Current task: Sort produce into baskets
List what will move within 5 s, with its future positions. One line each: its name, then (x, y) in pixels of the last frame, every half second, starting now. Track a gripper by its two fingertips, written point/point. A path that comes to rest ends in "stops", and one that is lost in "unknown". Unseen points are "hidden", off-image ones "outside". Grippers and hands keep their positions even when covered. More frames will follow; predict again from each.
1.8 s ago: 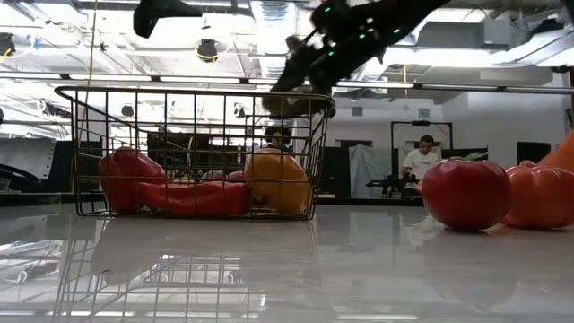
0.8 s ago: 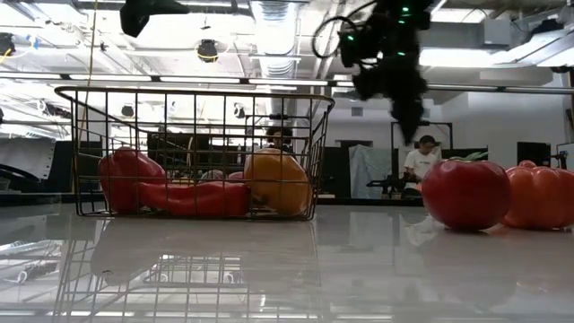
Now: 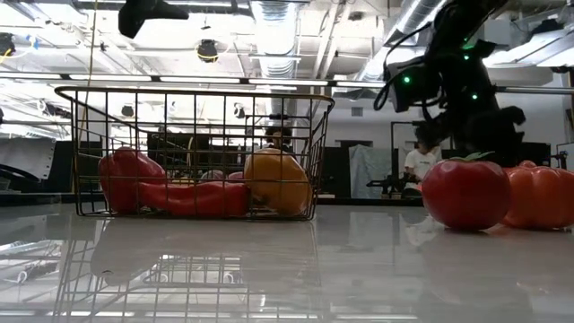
red tomato: (466, 194) (466, 194) (466, 194) (466, 194) (466, 194) (466, 194) (466, 194) (468, 194) (462, 178) (402, 107) (323, 82)
white garlic bulb: hidden hidden (321, 63) (288, 56) (246, 130) (234, 185) stops
robot's left gripper: (189, 16)/outside (189, 18)/outside (187, 22)/(193, 4) outside outside outside (198, 8)/outside (207, 20)/(213, 3) (199, 2)/outside outside outside
robot's right gripper: (509, 192)/(499, 191) (508, 215)/(500, 211) (378, 128)/(387, 137) (262, 9)/(270, 40) (260, 59)/(284, 101) (394, 88)/(403, 117) (437, 87)/(421, 119) (476, 147)/(428, 162) (489, 217)/(451, 215) (398, 124)/(404, 133) (308, 86)/(332, 106)

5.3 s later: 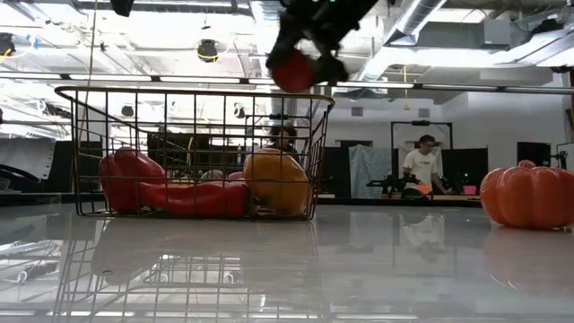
red tomato: (293, 72) (284, 117) (283, 155) (281, 163) hidden hidden hidden hidden hidden hidden hidden
orange pumpkin: (531, 196) (531, 196) (531, 196) (531, 196) (531, 196) (531, 196) (531, 196) (527, 196) (432, 135) (339, 79) (253, 35)
robot's right gripper: (270, 69)/(294, 94) (254, 111)/(279, 130) (276, 118)/(303, 138) (351, 104)/(368, 114) (393, 77)/(408, 88) (440, 85)/(455, 98) (529, 134)/(525, 143) (532, 193)/(526, 193) (462, 145)/(466, 158) (342, 63)/(364, 88) (248, 14)/(272, 57)

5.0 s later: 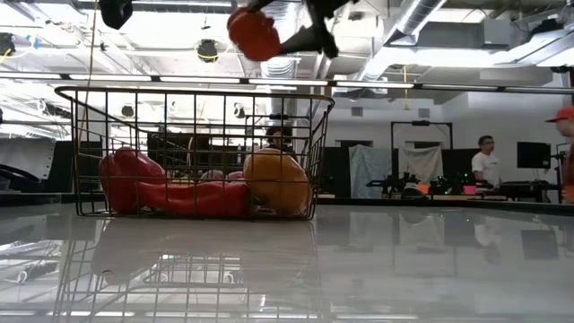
orange pumpkin: (254, 34) (249, 48) (250, 49) (252, 54) (262, 79) (260, 169) stops
robot's left gripper: outside outside (203, 26)/(206, 0) (231, 25)/(236, 1) (228, 76)/(233, 61) (211, 24)/(213, 5) (169, 14)/outside (149, 1)/outside (145, 37)/(148, 18) (124, 40)/(129, 22) (136, 65)/(141, 47)
robot's right gripper: (250, 10)/(273, 52) (245, 27)/(269, 74) (246, 24)/(269, 69) (252, 35)/(273, 72) outside/(262, 36) (269, 2)/(287, 41) (310, 13)/(325, 42) (354, 26)/(367, 59) (405, 48)/(413, 84) (436, 58)/(440, 95) (450, 72)/(452, 111)

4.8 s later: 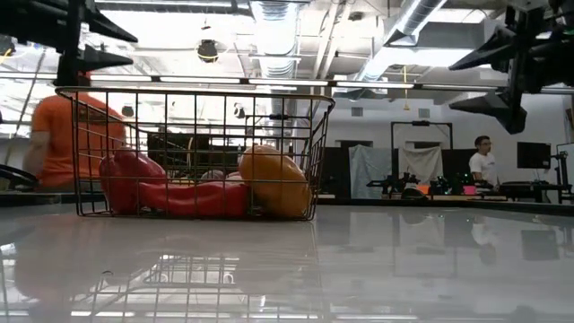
robot's left gripper: (133, 60)/(138, 41) (143, 70)/(146, 50) (153, 73)/(152, 50) (152, 86)/(154, 65) (144, 117)/(148, 106) (151, 107)/(149, 90) (147, 108)/(140, 95) (154, 97)/(149, 94) (154, 95)/(149, 89) stops
robot's right gripper: (447, 69)/(449, 108) (447, 86)/(449, 126) (444, 68)/(440, 107) (444, 74)/(440, 110) stops

